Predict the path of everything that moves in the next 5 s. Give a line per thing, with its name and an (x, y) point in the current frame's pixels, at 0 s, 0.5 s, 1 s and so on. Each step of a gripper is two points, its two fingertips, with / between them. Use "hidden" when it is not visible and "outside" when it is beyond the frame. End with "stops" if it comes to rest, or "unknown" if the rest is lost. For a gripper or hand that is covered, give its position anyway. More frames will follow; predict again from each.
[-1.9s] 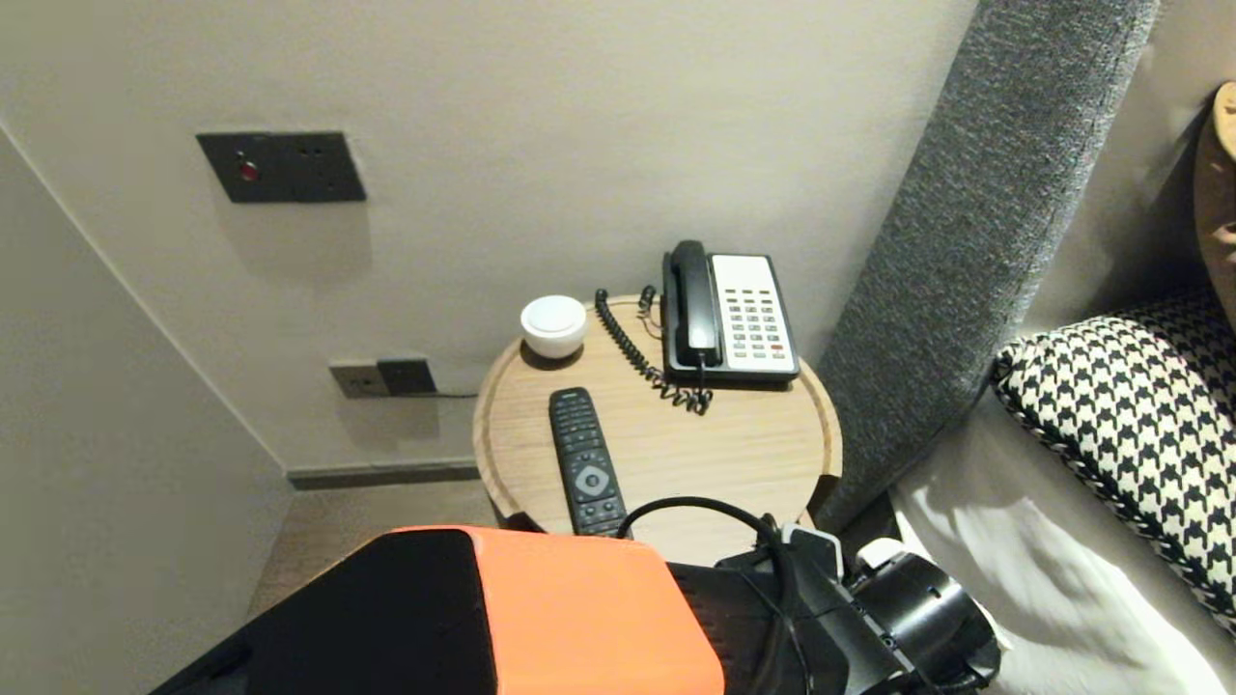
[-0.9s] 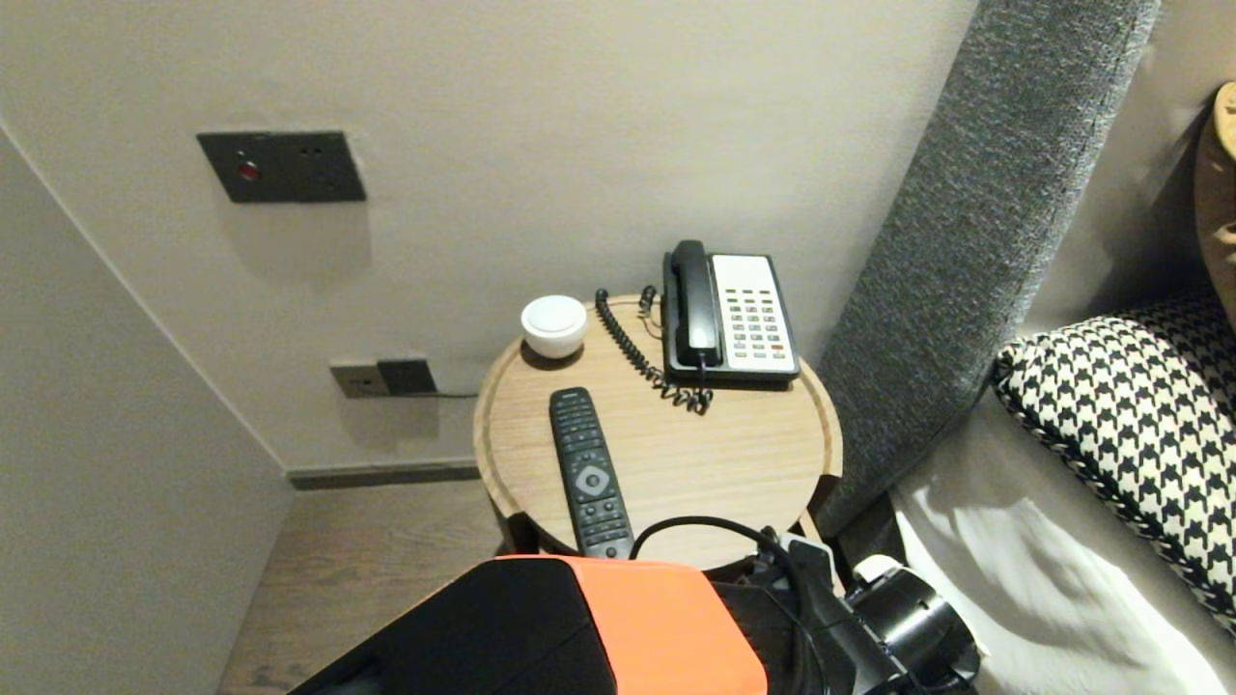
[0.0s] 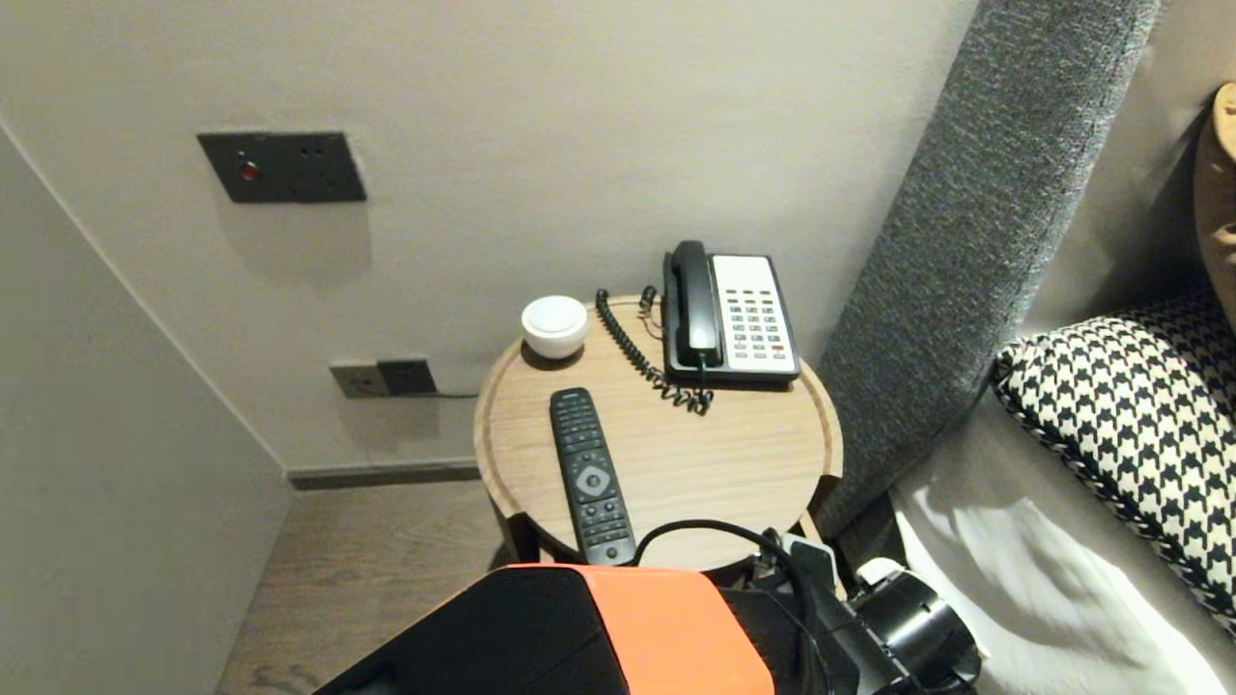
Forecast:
black remote with white buttons: hidden hidden hidden hidden hidden hidden hidden hidden hidden (688, 464) (669, 446)
robot's left gripper: (732, 650)/(803, 680) (746, 646)/(799, 667) (762, 636)/(819, 659) (780, 627)/(839, 651) (782, 629)/(843, 654) (765, 649)/(826, 678) (778, 643)/(843, 672) (804, 610)/(876, 639) (728, 495)/(788, 504) (658, 439)/(707, 436) (646, 434)/(692, 430)

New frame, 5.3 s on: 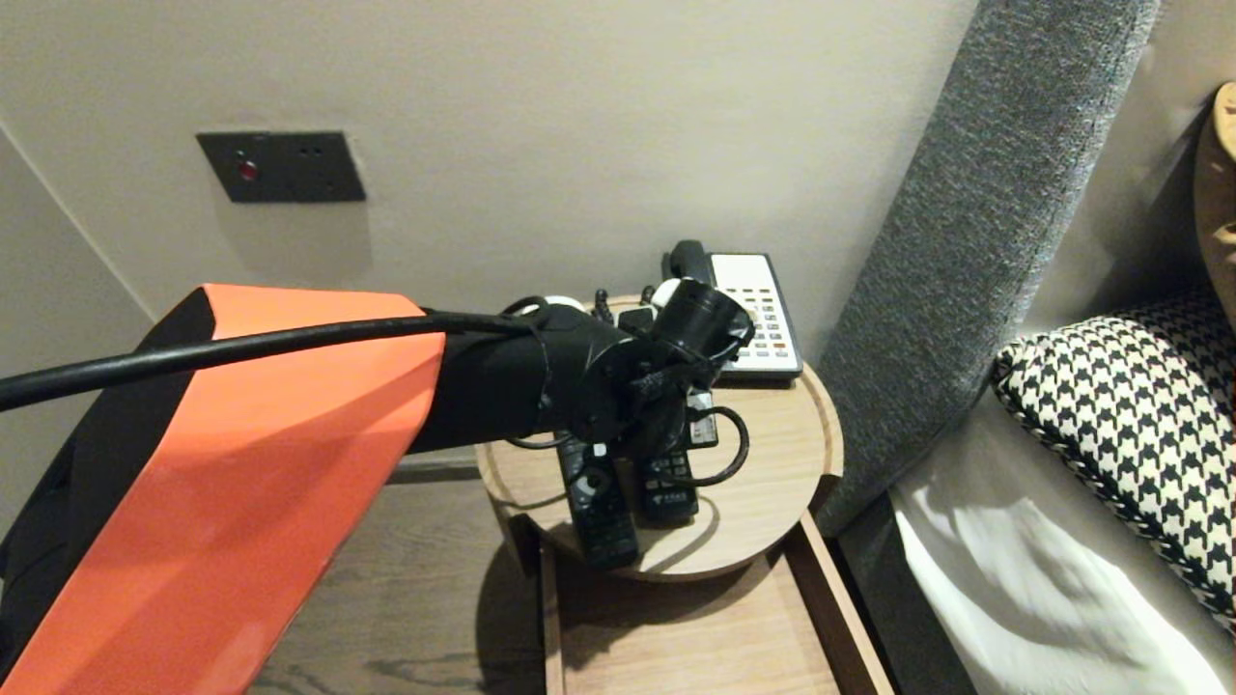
robot's left gripper: (639, 432)/(685, 427) (636, 430)/(681, 425) (624, 431)/(699, 423) (634, 407)/(733, 396) (632, 465)/(687, 466) (564, 630)/(567, 631) outside outside outside outside outside

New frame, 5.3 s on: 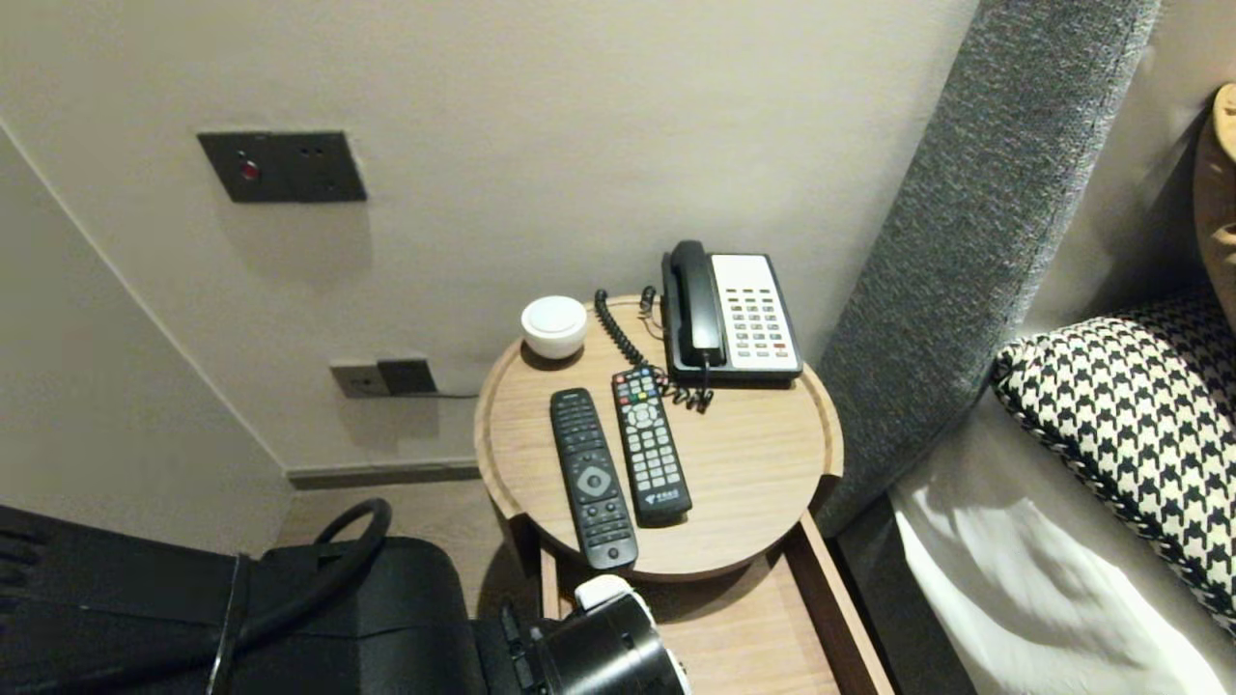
wooden nightstand drawer: (703, 653) (696, 632) (689, 611) (677, 577) (667, 552) stops
robot's left gripper: outside outside (572, 687)/(574, 688) (588, 608)/(590, 608) (582, 575)/(584, 575) (572, 572)/(574, 572) (480, 637)/(482, 636) (307, 496)/(309, 496) (159, 506)/(161, 506) outside outside

